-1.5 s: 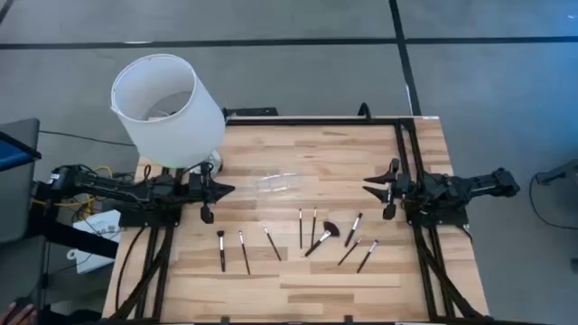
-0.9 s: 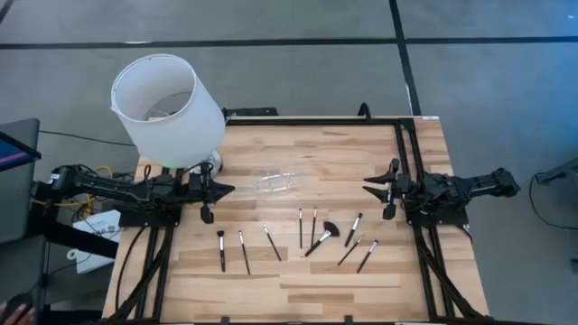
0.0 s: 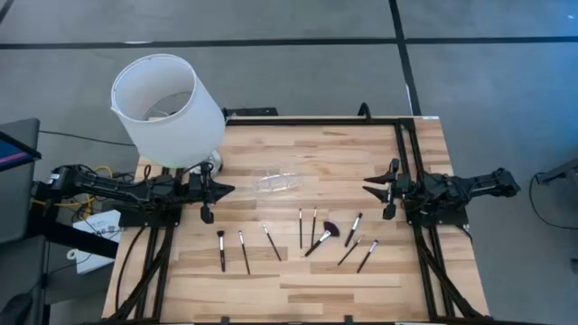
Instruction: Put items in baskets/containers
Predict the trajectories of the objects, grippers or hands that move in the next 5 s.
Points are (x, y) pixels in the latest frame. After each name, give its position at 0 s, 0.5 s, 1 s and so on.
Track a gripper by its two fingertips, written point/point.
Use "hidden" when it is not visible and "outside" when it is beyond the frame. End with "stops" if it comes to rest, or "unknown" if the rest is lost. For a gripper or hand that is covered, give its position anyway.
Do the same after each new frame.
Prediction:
robot's left gripper: (235, 188)/(235, 188) (235, 188)/(235, 188) (235, 188)/(235, 188) (235, 188)/(235, 188) (235, 188)/(235, 188) (235, 188)/(235, 188) (234, 186)/(234, 186) (235, 181)/(236, 189) (234, 180)/(236, 188) stops
robot's right gripper: (362, 187)/(363, 181) (362, 187)/(363, 181) (362, 187)/(363, 181) (362, 187)/(363, 181) (362, 187)/(363, 181) (362, 187)/(363, 181) (362, 187)/(363, 181) (362, 187)/(363, 181) (365, 182)/(366, 176) (368, 203)/(366, 196) (365, 255)/(357, 245)

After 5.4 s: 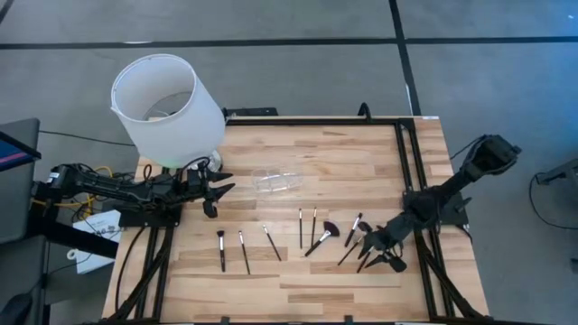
small black makeup brush: (368, 256) (368, 257) (368, 256) (329, 240) (289, 226) (277, 217) (275, 213) (275, 211) (275, 209) stops
robot's left gripper: (233, 176)/(235, 184) (233, 175)/(235, 184) (233, 176)/(235, 184) (250, 199)/(249, 205) (265, 209)/(265, 215) (264, 212)/(264, 218) (263, 212)/(264, 218) (263, 212)/(264, 218) (263, 212)/(264, 217) stops
robot's right gripper: (364, 268)/(358, 260) (362, 265)/(358, 259) (356, 262)/(356, 262) (316, 247)/(315, 246) (277, 231)/(277, 230) (265, 221)/(265, 220) (265, 216)/(265, 216) (264, 215)/(263, 214) (264, 214)/(263, 213) (264, 214)/(264, 213) (272, 202)/(272, 197)

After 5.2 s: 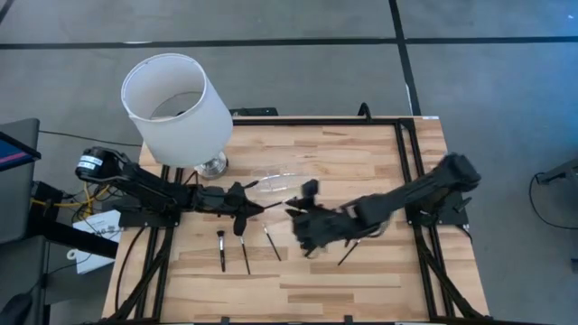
small black makeup brush: (277, 204) (281, 207) (281, 204) (281, 201) (282, 200) (284, 198) (299, 181) (299, 174) stops
robot's right gripper: (287, 209)/(287, 202) (308, 207)/(309, 201) (292, 199)/(293, 194) (288, 200)/(290, 195) (289, 197)/(290, 195) (291, 193)/(291, 192) (308, 166)/(308, 165) (301, 169)/(303, 167) (300, 175)/(302, 169) (355, 205)/(356, 194) (358, 227)/(355, 214)

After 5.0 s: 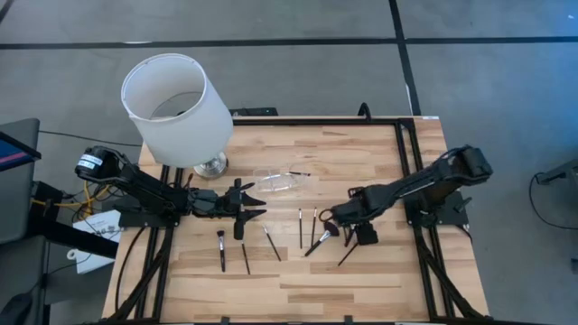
thick black makeup brush: (353, 229) (341, 203) (328, 176) (316, 149) (306, 160) (299, 165) (294, 167) stops
robot's right gripper: (358, 227)/(355, 214) (360, 223)/(358, 218) (342, 181)/(341, 181) (319, 138)/(318, 138) (310, 150)/(309, 150) (306, 158)/(304, 157) (303, 163)/(300, 161) (314, 166)/(311, 163) (340, 201)/(340, 196) (356, 206)/(357, 200) (347, 239)/(346, 234)

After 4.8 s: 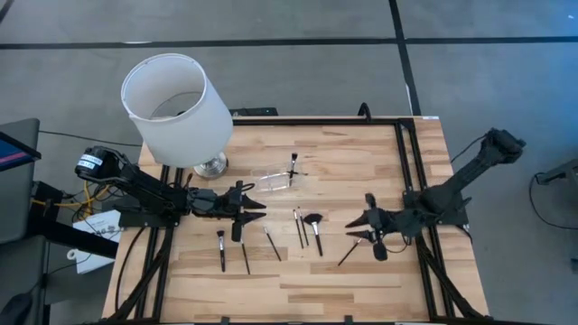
thin angled makeup brush: (350, 251) (350, 251) (350, 251) (348, 252) (319, 243) (291, 234) (282, 227) (281, 223) (281, 216) (282, 204) (280, 199)
robot's left gripper: (266, 208)/(266, 214) (273, 206)/(273, 212) (277, 205)/(277, 211) (277, 204)/(277, 211) (279, 227)/(278, 232) (278, 223)/(277, 232) (276, 224)/(276, 232) (276, 226)/(276, 227) (278, 220)/(278, 220) (271, 204)/(271, 205) (271, 202)/(271, 203)
robot's right gripper: (346, 234)/(345, 228) (349, 247)/(348, 242) (349, 254)/(348, 249) (344, 251)/(344, 251) (316, 247)/(316, 246) (288, 231)/(288, 231) (281, 226)/(281, 226) (280, 226)/(280, 224) (289, 211)/(290, 202) (304, 207)/(307, 196) (282, 203)/(282, 193)

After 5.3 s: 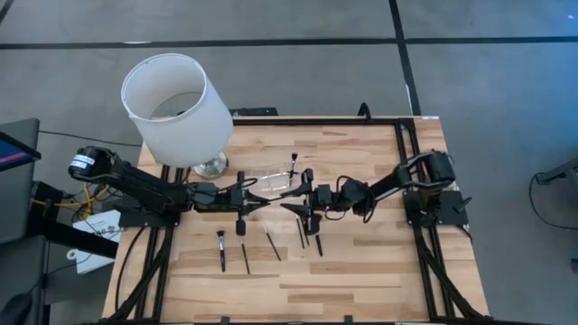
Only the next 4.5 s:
thin angled makeup brush: (278, 199) (278, 198) (276, 190) (275, 175) (272, 176) (272, 176) (273, 177) (278, 177) stops
robot's left gripper: (270, 201)/(270, 202) (270, 201)/(270, 203) (266, 187)/(268, 195) (266, 202)/(267, 209) (259, 214)/(259, 219) (260, 223)/(258, 230) (269, 228)/(266, 237) (266, 235)/(266, 235) stops
robot's right gripper: (281, 204)/(280, 196) (280, 197)/(280, 196) (282, 181)/(283, 181) (274, 164)/(274, 163) (270, 167)/(272, 165) (265, 182)/(267, 174) (259, 194)/(261, 185) (277, 218)/(279, 209) (282, 234)/(284, 226) (271, 238)/(273, 232)

